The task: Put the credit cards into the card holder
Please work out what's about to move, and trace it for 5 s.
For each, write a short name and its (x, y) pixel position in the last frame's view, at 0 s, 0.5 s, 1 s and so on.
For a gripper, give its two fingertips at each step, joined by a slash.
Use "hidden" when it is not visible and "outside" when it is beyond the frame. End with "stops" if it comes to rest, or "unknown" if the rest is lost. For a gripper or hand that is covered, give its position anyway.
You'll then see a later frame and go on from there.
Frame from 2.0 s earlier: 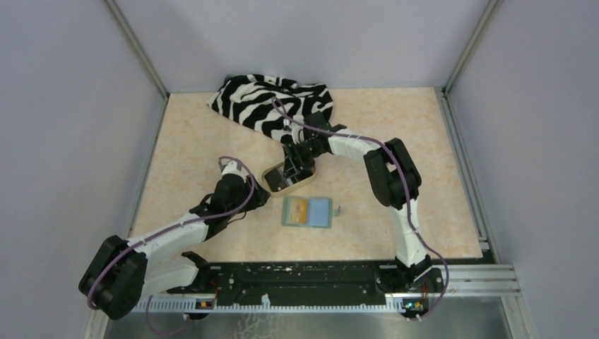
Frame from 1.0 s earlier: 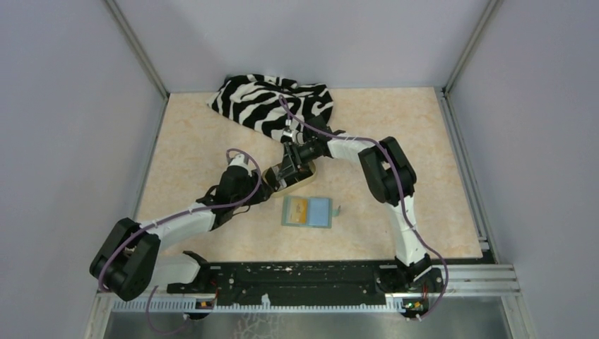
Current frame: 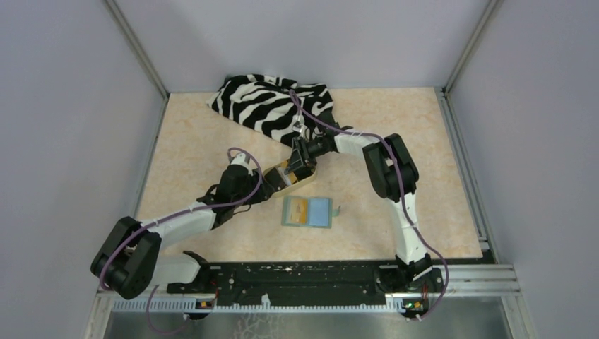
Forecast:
green card holder: (307, 212) (307, 212) (307, 212) (307, 212) (307, 212) (306, 213) (304, 218) (299, 225) stops
gold card with black stripe: (296, 174) (300, 171) (304, 168) (298, 186) (291, 205) (288, 217) stops
robot's left gripper: (265, 190)/(273, 188) (263, 186)/(274, 183) (271, 196)/(283, 199) (284, 190)/(287, 195) (285, 197)/(285, 197) (280, 219)/(280, 219) (280, 217)/(280, 217) (280, 217)/(280, 217) (280, 221)/(280, 221) stops
robot's right gripper: (285, 173)/(288, 174) (296, 171)/(296, 171) (307, 170)/(307, 170) (300, 194)/(300, 194) (300, 189)/(300, 184) (327, 198)/(327, 191) (314, 198)/(313, 194) (303, 208)/(302, 204) (313, 223)/(309, 216) (313, 255)/(309, 250) (315, 250)/(312, 247)

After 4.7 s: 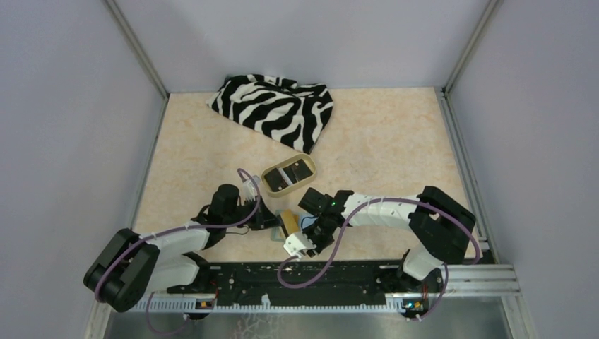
gold card with black stripe: (289, 224) (289, 219) (290, 212) (293, 205) (296, 198) (296, 197) (296, 196) (295, 197) (294, 198) stops
robot's left gripper: (283, 222)/(283, 222) (284, 223)/(284, 223) (282, 211)/(282, 211) (286, 200)/(286, 200) (287, 195)/(289, 198) (288, 195)/(290, 197) (290, 195)/(290, 195) (287, 197)/(287, 197) (286, 193)/(288, 198) (288, 195)/(288, 195) (287, 199)/(287, 199)
robot's right gripper: (313, 252)/(309, 248) (316, 250)/(313, 246) (309, 222)/(304, 207) (298, 208)/(297, 195) (293, 203)/(293, 202) (293, 199)/(293, 199) (292, 200)/(295, 192) (296, 209)/(295, 203) (294, 201)/(294, 201) (296, 202)/(297, 200) (299, 201)/(298, 196)

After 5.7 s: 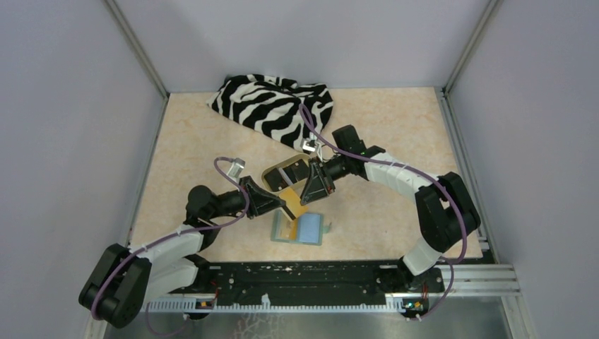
gold card with black stripe: (291, 204) (291, 205) (291, 203) (292, 192) (293, 177) (293, 162) (294, 148) (304, 156) (302, 182) (297, 208) (297, 214)
robot's left gripper: (285, 201)/(285, 201) (284, 202)/(284, 202) (286, 201)/(286, 201) (287, 188)/(287, 188) (283, 166)/(283, 166) (285, 158)/(286, 158) (276, 145)/(282, 150) (256, 158)/(270, 167) (275, 197)/(280, 208) (287, 201)/(291, 207) (293, 207)/(294, 209)
robot's right gripper: (300, 202)/(299, 201) (300, 202)/(300, 201) (299, 203)/(299, 202) (296, 196)/(296, 196) (292, 174)/(292, 174) (293, 165)/(293, 165) (300, 154)/(300, 154) (310, 156)/(310, 156) (307, 209)/(307, 209) (304, 214)/(304, 214) (302, 218)/(302, 218)

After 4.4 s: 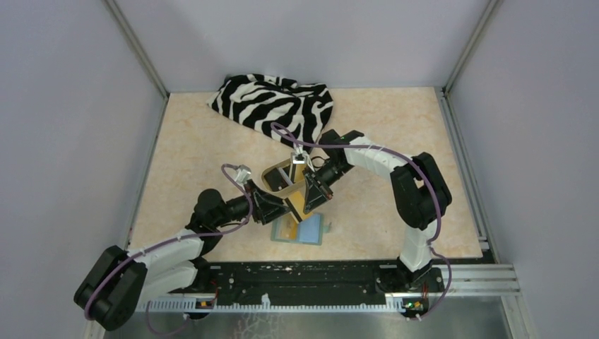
gold card with black stripe: (298, 207) (297, 213) (296, 214) (284, 212) (284, 217) (284, 222) (285, 224) (285, 225) (288, 226) (292, 226) (295, 227)
robot's left gripper: (285, 201)/(290, 208) (293, 206)/(293, 208) (293, 210)/(293, 210) (278, 207)/(278, 207) (276, 214)/(276, 214) (277, 217)/(277, 217) (279, 220)/(279, 220) (279, 224)/(279, 224) (282, 223)/(282, 223) (286, 222)/(286, 222) (290, 221)/(290, 221)
robot's right gripper: (304, 213)/(304, 213) (302, 219)/(302, 219) (303, 218)/(303, 217) (319, 244)/(318, 242) (313, 248)/(313, 247) (316, 250)/(316, 250) (319, 239)/(319, 239) (319, 237)/(319, 236) (319, 237)/(319, 236) (319, 236)/(319, 236) (319, 231)/(319, 231)

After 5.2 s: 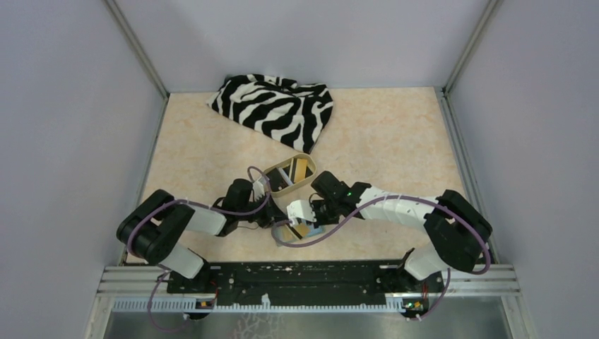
robot's left gripper: (292, 221)/(292, 221) (293, 221)/(293, 221) (293, 223)/(293, 223) (290, 225)/(290, 225) (291, 225)/(291, 225) (292, 224)/(292, 224) (292, 224)/(292, 224) (292, 224)/(293, 224) (292, 223)/(295, 221) (286, 219)/(291, 217) (271, 222)/(278, 220)
robot's right gripper: (319, 220)/(318, 219) (322, 205)/(322, 204) (314, 206)/(314, 205) (310, 207)/(310, 206) (309, 208)/(309, 206) (307, 209)/(307, 204) (292, 245)/(292, 245) (287, 236)/(287, 236) (293, 228)/(293, 228) (301, 223)/(301, 223) (308, 209)/(309, 204)

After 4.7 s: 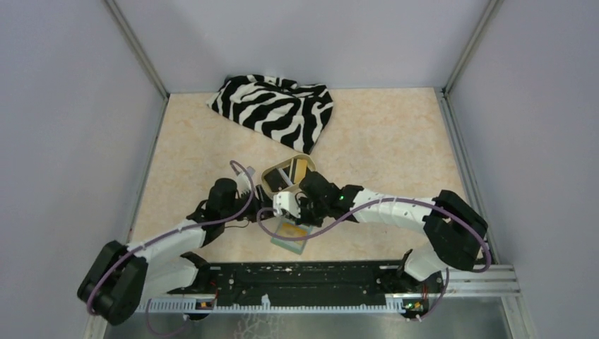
green card holder: (294, 228) (295, 227) (295, 228) (295, 228) (298, 223) (301, 219) (303, 215) (304, 215) (305, 215) (309, 208) (311, 208)
robot's left gripper: (279, 212)/(286, 210) (268, 232)/(275, 229) (266, 248)/(273, 242) (271, 247)/(278, 238) (278, 229)/(283, 223) (283, 218)/(289, 212) (292, 208)/(296, 203) (296, 208)/(301, 202) (298, 208)/(301, 205) stops
robot's right gripper: (301, 221)/(301, 220) (310, 218)/(313, 210) (311, 211)/(312, 210) (312, 211)/(313, 210) (313, 209)/(314, 208) (311, 213)/(313, 212) (322, 199)/(327, 193) (318, 203)/(324, 196) (319, 195)/(319, 195) (306, 194)/(306, 194) (310, 202)/(311, 197)

